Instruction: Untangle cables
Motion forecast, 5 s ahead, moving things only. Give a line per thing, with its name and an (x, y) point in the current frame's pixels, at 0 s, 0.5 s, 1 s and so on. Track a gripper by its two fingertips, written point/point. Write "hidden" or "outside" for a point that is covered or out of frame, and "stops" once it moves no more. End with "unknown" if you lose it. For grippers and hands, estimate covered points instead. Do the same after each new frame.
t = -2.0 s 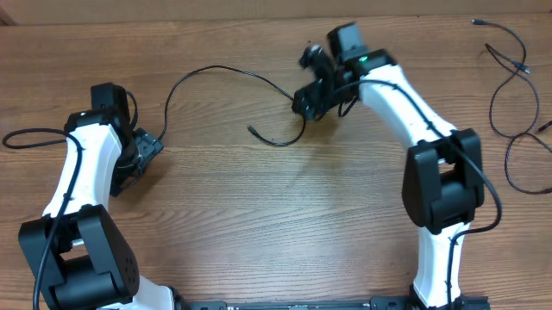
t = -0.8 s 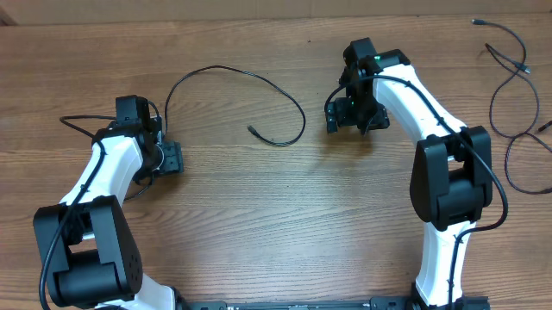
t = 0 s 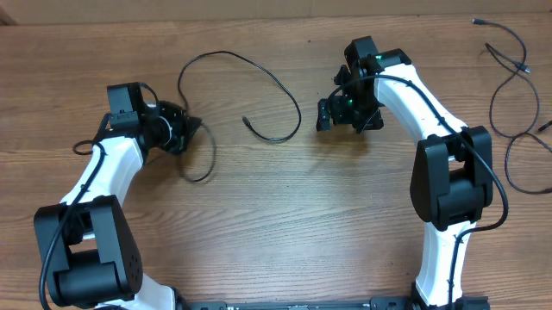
black cable: (234, 110) (247, 107) (248, 108) (248, 112) (248, 115) (248, 119) (303, 96) (358, 74) (412, 52) (419, 56) (425, 61)
robot's left gripper: (200, 121)/(200, 120) (210, 140)/(213, 101) (175, 197)/(192, 161) (171, 198)/(188, 162) stops
robot's right gripper: (321, 128)/(356, 128) (318, 128)/(353, 128) (310, 136)/(341, 127) (264, 142)/(284, 115) (268, 143)/(284, 119) (278, 133)/(278, 133) (326, 77)/(326, 77) (432, 18)/(432, 18) (435, 59)/(435, 59) (441, 70)/(469, 71) (471, 15)/(513, 14)

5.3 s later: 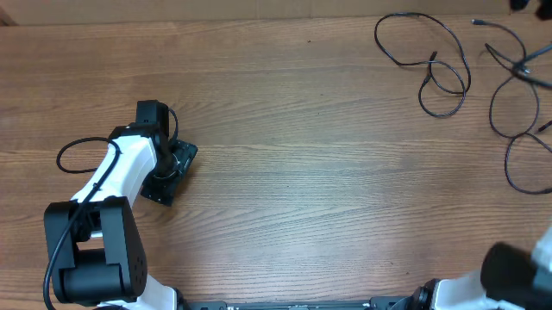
robot's right gripper: outside outside (421, 68)/(473, 58) (405, 111)/(466, 87) (386, 137)/(434, 121) (384, 124)/(433, 105) (391, 144)/(443, 125) (386, 163)/(433, 149) (396, 168)/(446, 157) (392, 174)/(440, 162) (395, 175)/(442, 169)

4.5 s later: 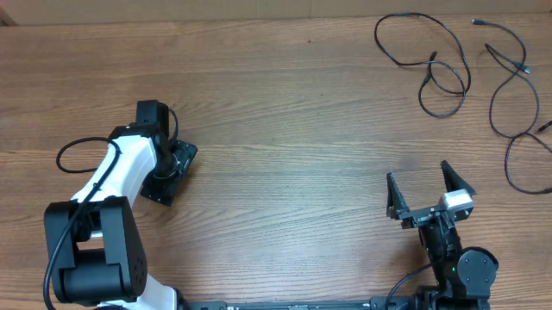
robot's left gripper: (170, 198)/(187, 162) (170, 198)/(187, 162) (170, 198)/(187, 162) (170, 198)/(187, 162) (170, 198)/(187, 162) (170, 198)/(187, 162) (175, 183)/(194, 146) (172, 165)/(193, 125) (141, 185)/(168, 151) (143, 191)/(181, 180) (156, 182)/(200, 184)
robot's right gripper: (392, 174)/(440, 162) (395, 175)/(442, 169) (403, 172)/(450, 171) stops

